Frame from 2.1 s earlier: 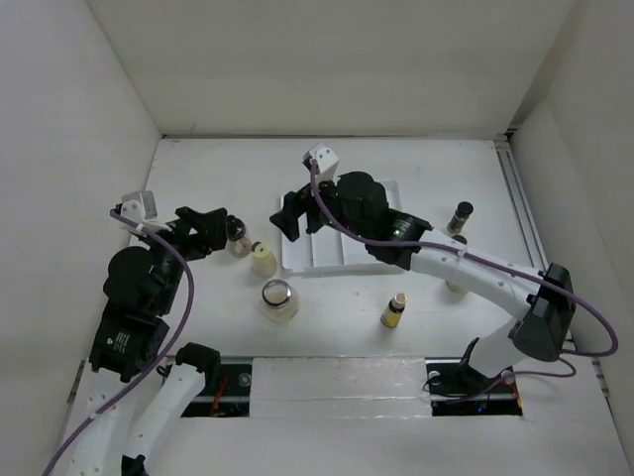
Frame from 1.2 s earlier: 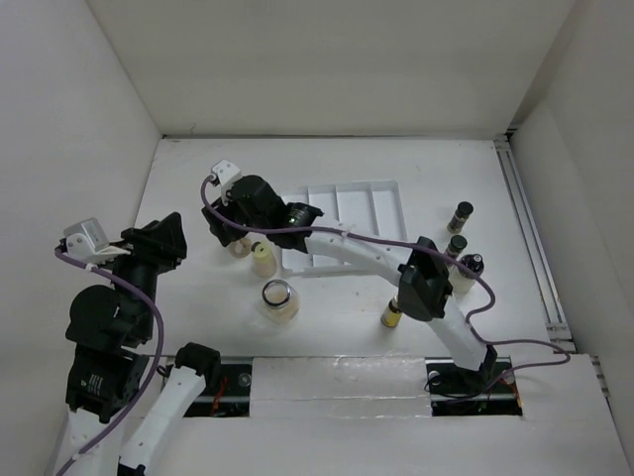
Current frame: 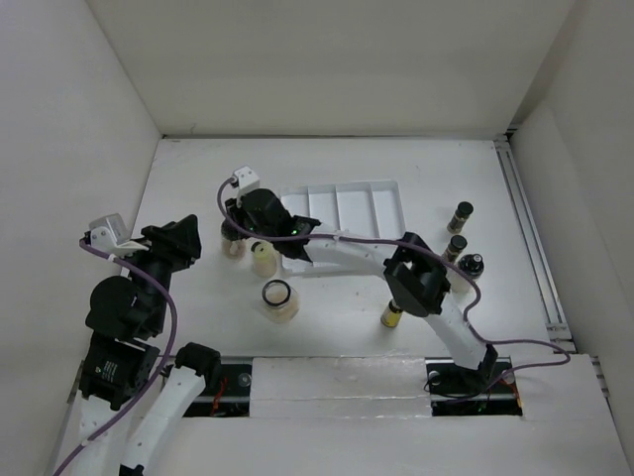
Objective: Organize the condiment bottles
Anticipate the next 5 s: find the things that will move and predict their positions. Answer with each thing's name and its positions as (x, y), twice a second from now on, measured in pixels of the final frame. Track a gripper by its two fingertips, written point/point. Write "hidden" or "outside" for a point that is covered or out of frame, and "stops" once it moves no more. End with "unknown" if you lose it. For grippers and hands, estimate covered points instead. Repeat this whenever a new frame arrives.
black-capped bottle of brown seasoning: (233, 237) (292, 166) (345, 187) (390, 177) (387, 188) (388, 193) stops
black-capped bottle of white powder: (465, 274) (465, 274) (465, 274) (465, 274) (465, 274) (465, 274) (465, 274) (465, 274) (463, 274) (451, 273) (426, 243)
robot's left gripper: (176, 220)/(192, 215) (207, 219)/(225, 214) (228, 221)/(246, 218) stops
robot's right gripper: (227, 219)/(234, 215) (300, 149)/(308, 148) (349, 166)/(357, 166) (395, 160)/(403, 162) (393, 169)/(401, 171) (383, 173)/(408, 178) (447, 195)/(468, 210) (470, 246)/(488, 261) (472, 255)/(486, 266) (465, 255)/(473, 261) (443, 225)/(452, 230)

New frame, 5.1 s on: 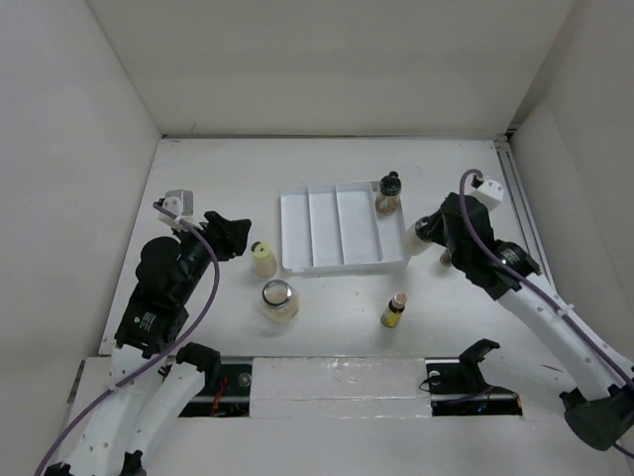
black-capped bottle of white powder: (420, 235) (391, 220) (394, 215) (392, 221) stops
yellow-capped shaker bottle: (263, 259) (263, 259) (263, 259) (263, 259) (263, 259) (264, 259) (268, 240) (276, 207) (289, 199) (296, 197) (296, 197)
robot's left gripper: (229, 221)/(248, 220) (231, 219)/(249, 217) (231, 219)/(249, 217) (231, 219)/(249, 217) (212, 220)/(234, 213) (185, 227)/(216, 209) (186, 227)/(218, 210) (191, 225)/(222, 210) stops
robot's right gripper: (431, 217)/(440, 221) (397, 198)/(406, 200) (401, 195)/(409, 197) (378, 201)/(406, 205) (318, 205)/(329, 200) (251, 264)/(273, 244) (254, 251)/(267, 240) (283, 179)/(299, 175) (285, 187)/(300, 183) (291, 188)/(307, 185) (287, 187)/(314, 181)

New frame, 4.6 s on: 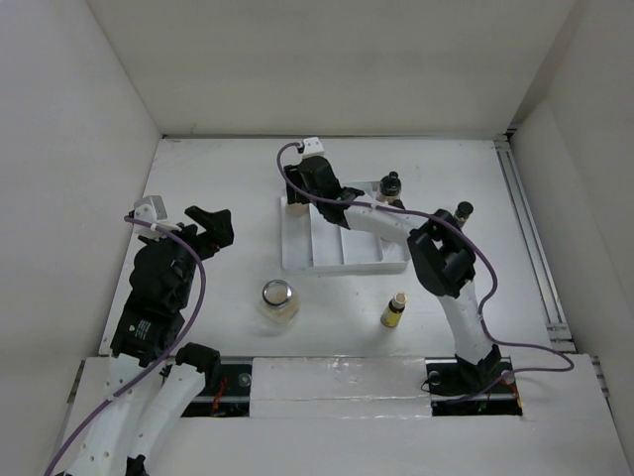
dark bottle with yellow label: (393, 310) (393, 310) (393, 310) (393, 310) (372, 290) (327, 244) (298, 220) hidden hidden (294, 221) (294, 221)
robot's right gripper: (288, 189)/(307, 185) (298, 183)/(325, 177) (392, 256)/(418, 260) (384, 296)/(407, 295) (386, 292)/(397, 291) (302, 212)/(313, 209) (292, 208)/(302, 204) (279, 207)/(303, 198) (276, 249)/(297, 223) (273, 313)/(289, 283) (267, 314)/(284, 287)

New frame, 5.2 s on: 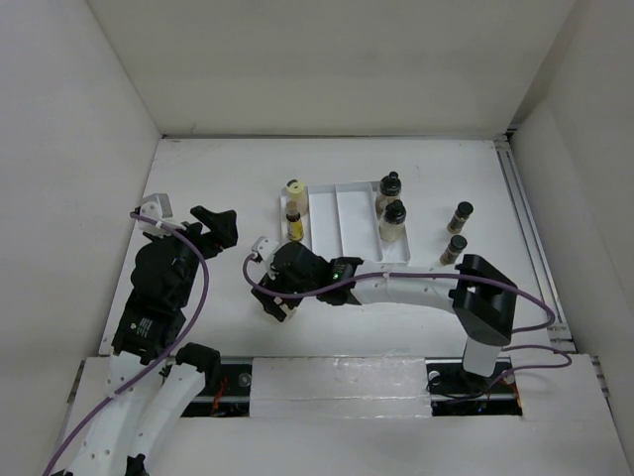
glass jar with silver lid: (279, 300) (277, 300) (332, 212) (350, 196) (355, 195) stops
small black-capped spice jar: (460, 217) (460, 217) (460, 217) (460, 217) (460, 217) (460, 217) (460, 217) (460, 217) (459, 217) (383, 148) (323, 184)
robot's right gripper: (265, 311)/(282, 286) (265, 302)/(282, 282) (324, 203)/(350, 196) (341, 185)/(366, 188) (348, 184)/(372, 187) (340, 184)/(371, 185) (466, 161)/(492, 180) (455, 196)/(479, 211) (459, 200)/(472, 207) (391, 130)/(406, 133) (315, 174)/(329, 172)

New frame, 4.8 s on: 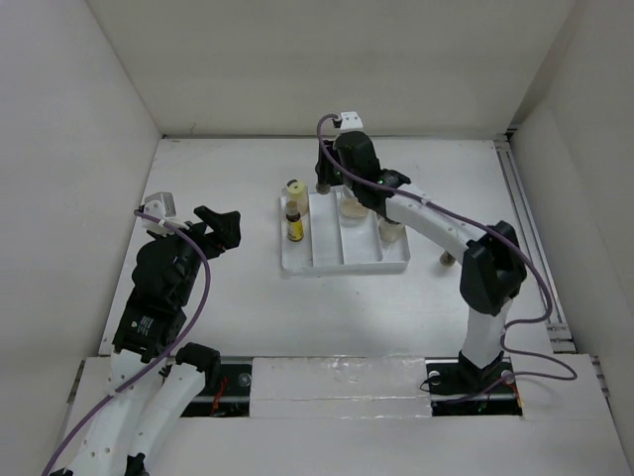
small black-capped spice jar: (324, 179) (321, 194) stops
small black-capped spice jar: (453, 250) hidden hidden (453, 250) (453, 250) (451, 250) (449, 246) (366, 205) (329, 236) stops
robot's right gripper: (318, 167)/(332, 165) (311, 183)/(325, 180) (309, 188)/(331, 184) (340, 158)/(362, 158) (450, 224)/(476, 238) (443, 233)/(466, 246) (449, 236)/(462, 243) (355, 195)/(370, 195) (320, 228)/(334, 225) (317, 226)/(331, 223) (310, 217)/(342, 210)

